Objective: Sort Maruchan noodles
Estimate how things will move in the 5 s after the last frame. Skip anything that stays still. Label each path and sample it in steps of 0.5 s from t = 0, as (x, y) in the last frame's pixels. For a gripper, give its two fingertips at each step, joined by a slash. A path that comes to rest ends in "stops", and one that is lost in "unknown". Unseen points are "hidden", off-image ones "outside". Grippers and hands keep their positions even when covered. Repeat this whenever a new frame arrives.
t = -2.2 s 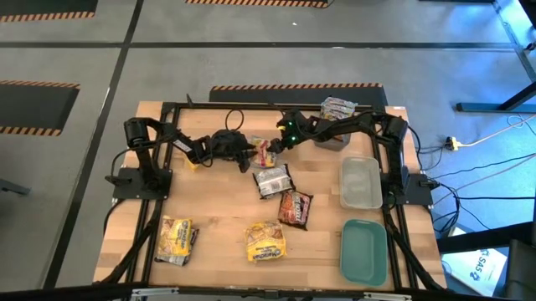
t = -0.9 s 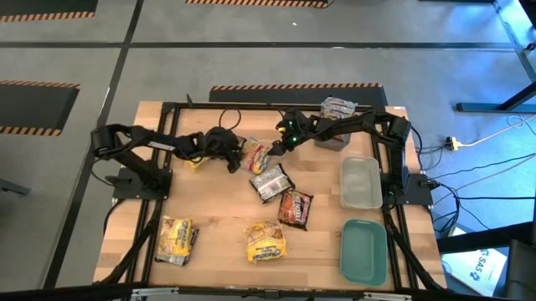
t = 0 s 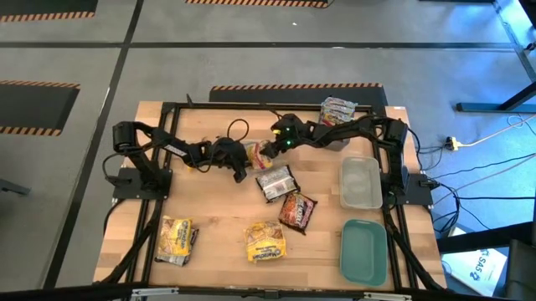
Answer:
pink and yellow noodle packet: (259, 156) (260, 150) (265, 147) (290, 138) (320, 128) (332, 126) (333, 130) stops
robot's left gripper: (250, 159)/(252, 164) (256, 154)/(258, 159) (253, 156)/(256, 161) (257, 154)/(259, 159) (259, 155)/(261, 161) (259, 156)/(261, 161) (259, 157)/(261, 162) (259, 157)/(261, 162) (259, 157)/(261, 162) (258, 154)/(261, 160) (261, 166)/(263, 176)
robot's right gripper: (258, 154)/(264, 151) (258, 160)/(262, 156) (263, 157)/(264, 154) (288, 141)/(288, 136) (328, 121)/(330, 116) (337, 134)/(338, 129) (337, 139)/(338, 134) (336, 141)/(338, 134) (338, 133)/(341, 123) (312, 142)/(314, 131) (291, 186)/(289, 174)

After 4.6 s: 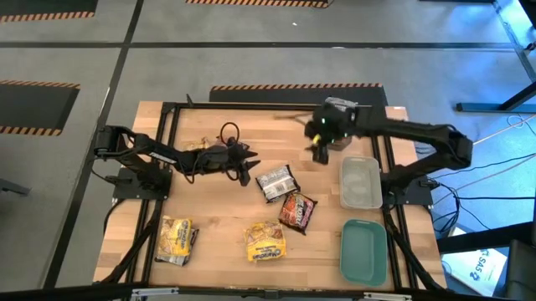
black noodle packet with white label: (277, 184) (277, 184) (277, 184) (277, 184) (273, 184) (273, 186) (274, 189) (273, 190) (272, 192) stops
robot's left gripper: (258, 155)/(261, 161) (261, 169)/(263, 179) (261, 170)/(263, 181) (258, 170)/(261, 180) (257, 162)/(262, 172) (259, 169)/(263, 178) (262, 170)/(265, 179) (255, 162)/(259, 172) (260, 168)/(265, 177) (263, 170)/(266, 179) (252, 182)/(252, 194)
robot's right gripper: (305, 150)/(306, 139) (291, 191)/(288, 178) (290, 187)/(289, 173) (296, 187)/(295, 173) (290, 187)/(289, 174) (285, 188)/(282, 174) (288, 184)/(285, 169) (295, 189)/(291, 175) (287, 191)/(283, 178) (283, 187)/(279, 173) (288, 190)/(284, 176)

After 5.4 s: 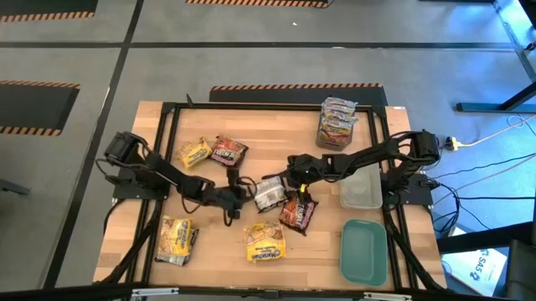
black noodle packet with white label: (271, 193) (272, 189) (273, 184) (274, 181) (275, 182) (273, 172) (267, 159) (262, 154) (260, 151) (257, 145) (256, 147)
robot's left gripper: (252, 185)/(252, 196) (268, 188)/(267, 198) (269, 185)/(270, 191) (270, 178)/(272, 184) (268, 183)/(270, 189) (269, 175)/(270, 181) (263, 152)/(264, 160) (260, 154)/(261, 161) (258, 148)/(258, 156) (256, 142)/(256, 150) (256, 143)/(256, 153)
robot's right gripper: (284, 193)/(280, 179) (283, 192)/(280, 178) (283, 183)/(281, 169) (291, 175)/(289, 159) (300, 176)/(300, 161) (298, 181)/(297, 166) (294, 172)/(294, 157) (285, 168)/(285, 151) (271, 160)/(269, 142) (265, 158)/(263, 141) (260, 154)/(259, 146)

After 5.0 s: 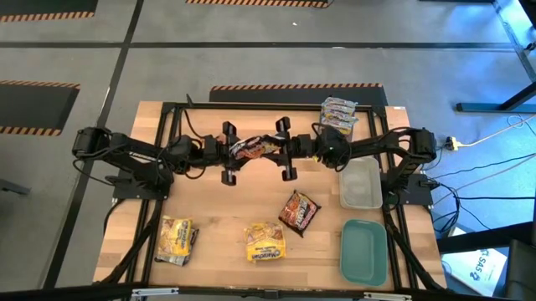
black noodle packet with white label: (256, 147) (254, 148) (284, 143) (316, 148) (349, 161) (355, 164) stops
robot's left gripper: (256, 143)/(256, 153) (252, 140)/(254, 153) (244, 149)/(247, 161) (251, 160)/(254, 171) (252, 163)/(256, 173) (252, 164)/(256, 175) (252, 165)/(256, 175) (253, 166)/(256, 177) (253, 166)/(256, 177) (255, 163)/(258, 174) (260, 186)/(260, 199)
robot's right gripper: (260, 154)/(259, 146) (259, 155)/(258, 147) (281, 149)/(282, 142) (325, 150)/(327, 143) (364, 172)/(366, 167) (366, 174)/(367, 168) (357, 172)/(357, 164) (356, 164)/(356, 151) (347, 162)/(349, 150) (304, 185)/(303, 172) (297, 204)/(294, 191)

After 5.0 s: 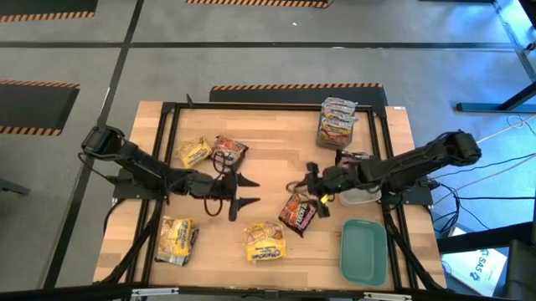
black and red noodle packet: (299, 213) (299, 213) (299, 213) (298, 213) (293, 210) (294, 205) (294, 205) (291, 202) (286, 196) stops
robot's left gripper: (260, 186)/(260, 199) (259, 204)/(258, 217) (266, 192)/(266, 204) (285, 187)/(285, 198) (274, 186)/(275, 197) (273, 187)/(274, 198) (288, 189)/(288, 200) (279, 182)/(280, 193) (266, 181)/(267, 192) (279, 197)/(280, 209) (278, 198)/(279, 209)
robot's right gripper: (297, 204)/(294, 191) (297, 220)/(294, 207) (306, 214)/(305, 202) (315, 216)/(317, 203) (307, 199)/(311, 188) (305, 188)/(310, 177) (304, 212)/(307, 200) (299, 208)/(301, 196) (295, 189)/(297, 177) (293, 189)/(295, 178) (289, 187)/(293, 175)

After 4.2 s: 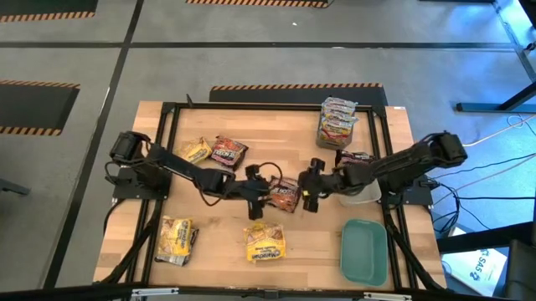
robot's left gripper: (271, 186)/(272, 198) (279, 198)/(280, 209) (278, 198)/(279, 209) (278, 198)/(279, 209) (279, 198)/(279, 209) (275, 197)/(275, 209) (275, 193)/(277, 204) stops
robot's right gripper: (297, 191)/(299, 179) (290, 185)/(293, 174) (289, 187)/(292, 176) (288, 191)/(291, 181) (288, 194)/(291, 183) (288, 192)/(291, 182) (288, 192)/(291, 182) (285, 189)/(289, 181) (284, 191)/(288, 185) (283, 191)/(286, 185) (287, 188)/(291, 178)

